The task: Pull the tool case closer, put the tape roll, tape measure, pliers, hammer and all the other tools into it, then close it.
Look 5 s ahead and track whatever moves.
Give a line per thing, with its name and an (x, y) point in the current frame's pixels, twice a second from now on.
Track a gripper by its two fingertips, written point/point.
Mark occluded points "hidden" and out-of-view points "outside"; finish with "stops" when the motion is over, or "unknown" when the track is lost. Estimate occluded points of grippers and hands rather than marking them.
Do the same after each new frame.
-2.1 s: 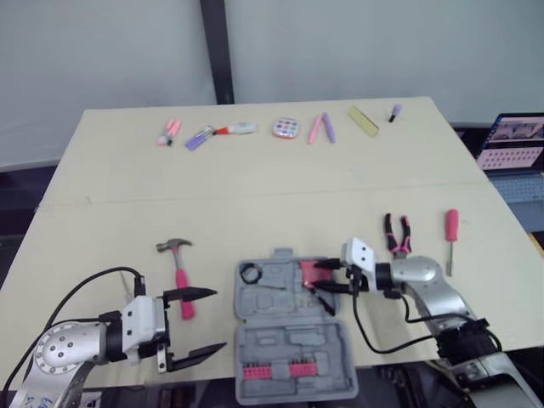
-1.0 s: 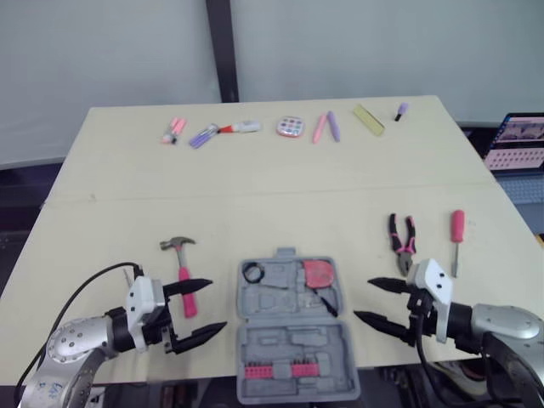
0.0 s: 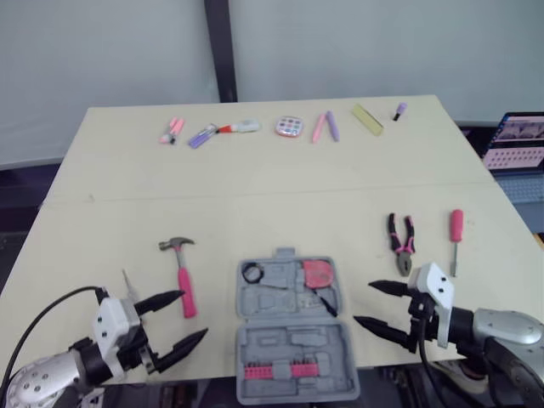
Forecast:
pink and black pliers: (403, 242) (402, 242) (401, 241) (401, 241) (396, 239) (393, 236) (392, 233) (367, 245) (327, 268) (287, 290) (270, 300)
left gripper: (184, 292)/(208, 328) (203, 284)/(221, 326) (222, 277)/(233, 324) (231, 278)/(241, 327) (228, 279)/(239, 328) (226, 280)/(238, 329) (224, 281)/(236, 329) (217, 285)/(228, 334) (205, 291)/(216, 341) (193, 298)/(204, 347) (189, 300)/(199, 350)
right gripper: (368, 284)/(353, 317) (395, 275)/(371, 297) (423, 267)/(388, 276) (413, 256)/(388, 259) (405, 254)/(382, 257) (402, 252)/(385, 255) (402, 250)/(389, 253) (381, 257)/(372, 261) (347, 271)/(341, 277) (313, 285)/(310, 293) (296, 293)/(294, 301)

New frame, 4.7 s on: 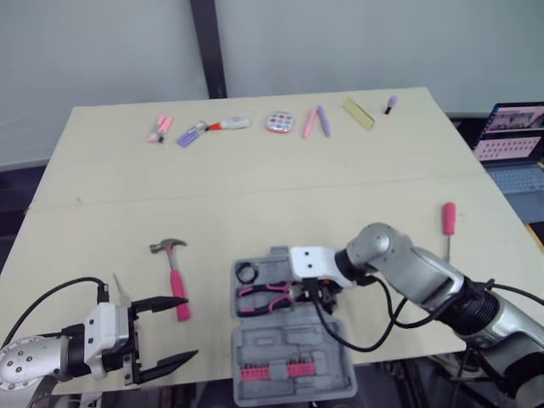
left gripper: (189, 300)/(199, 350) (189, 300)/(199, 349) (190, 295)/(201, 344) (193, 293)/(203, 342) (195, 291)/(205, 340) (196, 290)/(205, 339) (198, 289)/(207, 338) (200, 292)/(209, 340) (200, 291)/(210, 339) (201, 287)/(211, 334) (195, 305)/(210, 348)
right gripper: (299, 291)/(298, 299) (294, 295)/(292, 303) (294, 284)/(292, 316) (284, 284)/(282, 301) (276, 285)/(274, 290) (273, 288)/(273, 292) (273, 290)/(273, 294) (273, 292)/(273, 296) (271, 295)/(271, 298) (287, 266)/(287, 270) (362, 291)/(355, 317)

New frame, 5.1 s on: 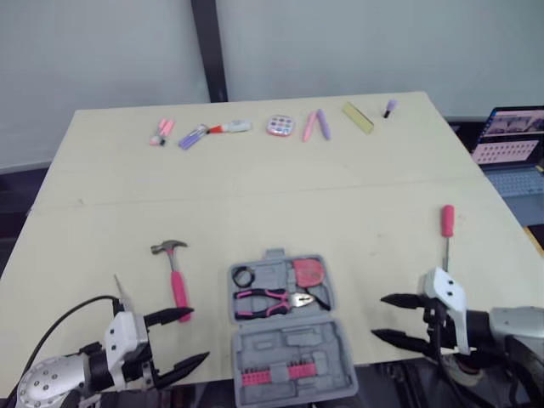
left gripper: (194, 309)/(210, 352) (186, 320)/(204, 363) (186, 323)/(204, 367) (188, 322)/(206, 366) (187, 323)/(205, 367) (186, 323)/(205, 366) (201, 324)/(206, 334) (222, 325)/(223, 328) (233, 327)/(234, 329) (243, 324)/(244, 326) (246, 316)/(246, 318)
right gripper: (380, 299)/(371, 331) (390, 307)/(377, 342) (388, 302)/(375, 336) (388, 298)/(373, 333) (386, 299)/(373, 334) (385, 299)/(372, 335) (367, 292)/(357, 324) (353, 304)/(352, 312) (344, 312)/(344, 314) (337, 314)/(337, 316) (334, 308)/(334, 310)

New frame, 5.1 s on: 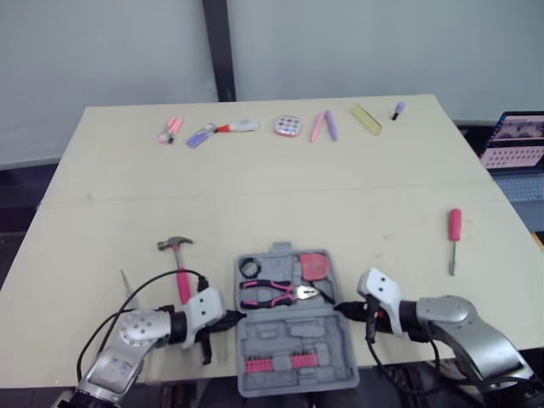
grey tool case: (293, 322) (293, 311) (293, 301) (292, 294) (291, 290) (289, 288) stops
pink and black pliers: (275, 293) (277, 284) (277, 275) (277, 269) (276, 266) stops
pink tape measure: (314, 266) (314, 257) (314, 250) (313, 245) (313, 242) stops
black tape roll: (250, 268) (252, 259) (252, 251) (252, 246) (252, 243) stops
left gripper: (246, 314)/(246, 316) (247, 303)/(248, 305) (248, 293)/(249, 295) (247, 287)/(248, 289) (247, 283)/(248, 285) (245, 281)/(246, 283) (245, 279)/(246, 281) (232, 279)/(235, 284) (216, 278)/(222, 289) (191, 285)/(210, 310) (183, 309)/(209, 343)
right gripper: (333, 307)/(333, 309) (333, 296)/(333, 298) (332, 288)/(332, 290) (331, 282)/(331, 284) (330, 278)/(330, 280) (328, 275)/(328, 277) (330, 275)/(330, 277) (341, 275)/(340, 280) (355, 276)/(352, 283) (369, 280)/(359, 304) (376, 285)/(365, 318)

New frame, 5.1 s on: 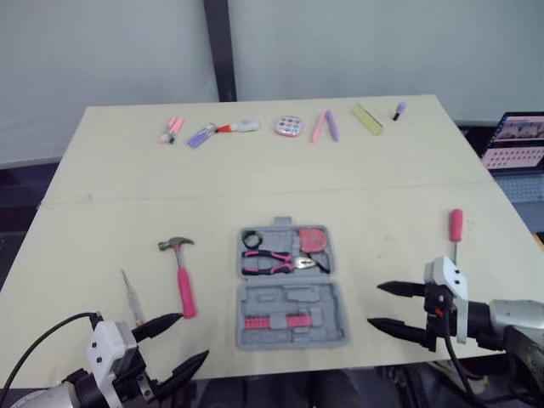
clear tester screwdriver: (133, 299) (133, 299) (134, 299) (134, 299) (134, 299) (135, 299) (135, 284) (147, 253) (213, 248) (253, 263) (273, 281)
left gripper: (183, 314)/(209, 349) (156, 299)/(192, 313) (106, 288)/(154, 287) (74, 271)/(130, 273) (105, 270)/(150, 275) (120, 279)/(148, 281) (131, 278)/(138, 276) (150, 249)/(155, 249) (222, 246)/(224, 251) (260, 261)/(261, 266) (280, 279)/(281, 284)
right gripper: (377, 286)/(366, 320) (374, 277)/(365, 319) (375, 275)/(369, 323) (374, 270)/(371, 317) (375, 266)/(370, 312) (376, 266)/(370, 312) (376, 263)/(370, 308) (376, 258)/(369, 303) (376, 262)/(370, 306) (385, 274)/(380, 319) (385, 278)/(381, 324)

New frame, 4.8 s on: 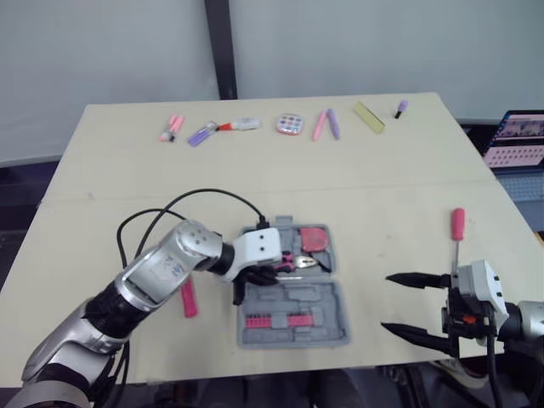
clear tester screwdriver: (269, 278) (279, 286) (284, 287) (283, 289) (283, 289) (283, 286) (282, 281) stops
left gripper: (276, 276)/(278, 281) (285, 283)/(286, 288) (289, 283)/(290, 287) (289, 286)/(290, 290) (291, 283)/(293, 294) (295, 273)/(297, 286) (302, 255)/(304, 260) (289, 269)/(290, 272) (286, 276)/(286, 280) stops

